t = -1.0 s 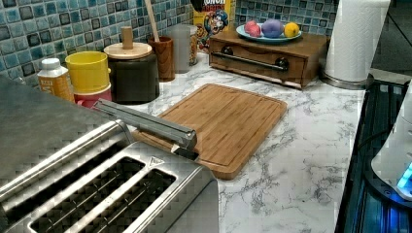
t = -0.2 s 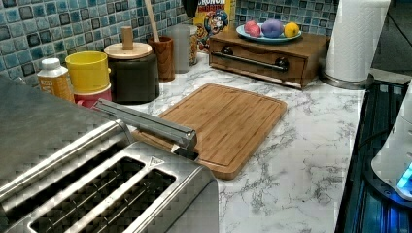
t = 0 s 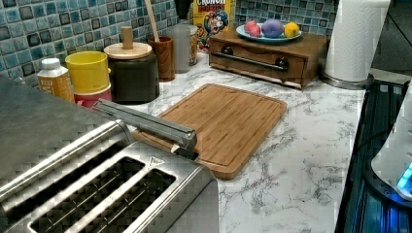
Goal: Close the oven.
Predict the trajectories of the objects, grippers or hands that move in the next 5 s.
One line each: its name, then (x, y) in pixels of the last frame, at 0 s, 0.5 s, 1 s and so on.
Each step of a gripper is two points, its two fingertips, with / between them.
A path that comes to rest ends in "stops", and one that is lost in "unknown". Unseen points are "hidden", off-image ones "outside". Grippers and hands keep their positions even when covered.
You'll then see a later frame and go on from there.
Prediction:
black robot gripper: (181, 18)/(185, 19) (170, 35)/(173, 37) (168, 64)/(172, 67) (164, 82)/(168, 85) (159, 100)/(163, 103) (155, 118)/(159, 121) (152, 121)/(156, 123) (148, 120)/(153, 122) stops

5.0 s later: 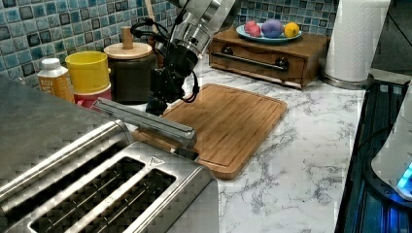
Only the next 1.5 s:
glass oven door with metal handle: (135, 140) (131, 134) (126, 128) (122, 124)
black robot gripper: (146, 120)/(151, 122) (141, 111)/(146, 113) (134, 103)/(140, 106) (124, 98)/(130, 100)

